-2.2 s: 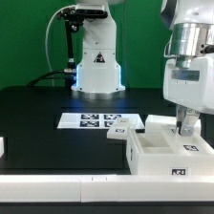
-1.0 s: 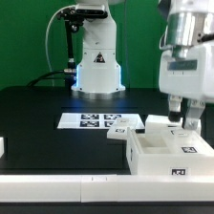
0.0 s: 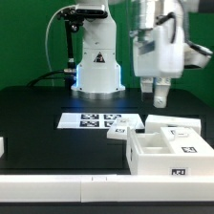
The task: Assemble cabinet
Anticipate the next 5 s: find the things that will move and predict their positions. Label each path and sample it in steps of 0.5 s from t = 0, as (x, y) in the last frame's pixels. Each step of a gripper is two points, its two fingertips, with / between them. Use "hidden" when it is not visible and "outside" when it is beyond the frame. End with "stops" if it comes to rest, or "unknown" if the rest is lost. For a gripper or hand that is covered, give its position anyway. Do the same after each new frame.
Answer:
gripper: (148, 102)/(159, 105) (141, 97)/(148, 101) (132, 99)/(155, 103) (123, 100)/(160, 102) (111, 99)/(154, 100) (103, 108)/(145, 106) (105, 111)/(143, 109) (123, 116)/(145, 110) (115, 121)/(127, 111) (112, 122)/(123, 112) (114, 125)/(121, 117)

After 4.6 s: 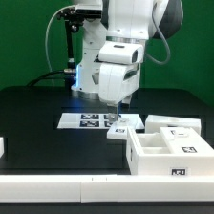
white cabinet door with handle: (122, 129) (122, 129) (122, 129) (117, 127) (112, 124) (115, 121) (116, 115) (120, 116) (124, 116) (132, 114) (139, 113)
gripper: (114, 120)/(124, 111) (115, 125)/(123, 118) (116, 127)/(124, 121) (120, 124)/(121, 124) (113, 117)/(115, 117) (114, 115)/(117, 115) (115, 108)/(118, 108) (121, 108)/(124, 109) (125, 109)/(126, 109) (130, 106)/(131, 107) (135, 107)/(135, 108)

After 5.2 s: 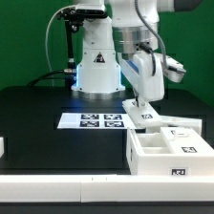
white cabinet door with handle: (142, 113) (142, 114) (143, 116) (145, 117) (140, 119) (137, 119) (139, 121) (142, 122) (144, 122) (143, 121) (142, 121)
gripper: (141, 105)/(141, 106) (143, 107)/(144, 108) (143, 107)/(143, 109) (145, 108)/(146, 110) (139, 111)/(140, 112) (136, 111)/(136, 111) (138, 113)/(139, 113) (140, 115)/(141, 116) (142, 114)/(142, 114) (136, 113)/(137, 113) (139, 113)/(140, 114)

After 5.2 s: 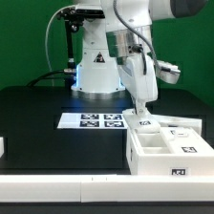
white cabinet door with handle: (141, 121) (141, 122) (140, 124) (140, 125) (141, 126) (145, 131) (146, 133) (149, 137) (151, 140) stops
gripper: (140, 112)/(141, 113) (139, 110)/(140, 111) (138, 112)/(139, 113) (138, 117)/(139, 118) (139, 117)/(140, 118) (143, 124)/(144, 124) (143, 124)/(144, 125) (152, 134)/(153, 135) (151, 134)/(152, 135) (152, 134)/(153, 135) (148, 132)/(155, 139)

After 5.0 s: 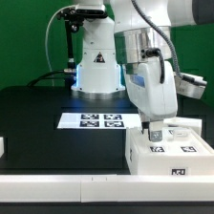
gripper: (148, 132)/(155, 139) (146, 130)/(158, 142) (146, 130)/(157, 141) (142, 108)/(161, 112) (139, 108)/(176, 110) (140, 107)/(187, 107) (141, 112)/(186, 112) (139, 112)/(184, 112) (132, 111)/(175, 113) (128, 124)/(169, 127) (139, 139)/(179, 142)

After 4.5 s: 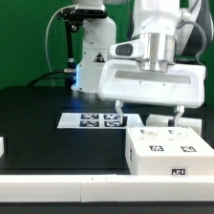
white cabinet door with handle: (182, 141) (182, 141) (182, 141) (182, 141) (182, 137) (179, 125) (179, 126) (182, 127) (183, 128) (177, 138) (181, 143)
white cabinet door with handle: (151, 140) (151, 140) (151, 140) (152, 140) (151, 138) (147, 127) (147, 127) (150, 126) (150, 126) (141, 137) (140, 141)
white cabinet body: (168, 152) (168, 152) (168, 152) (168, 152) (168, 150) (165, 140) (165, 138) (166, 135) (166, 133) (160, 134) (163, 135)
gripper: (128, 124)/(169, 127) (139, 139)/(179, 142) (139, 144)/(179, 147) (148, 145)/(163, 146) (150, 145)/(159, 146) (156, 117)/(165, 117) (157, 113)/(166, 114) (163, 95)/(173, 96) (159, 92)/(169, 93) (159, 83)/(169, 84) (171, 90)/(179, 91)

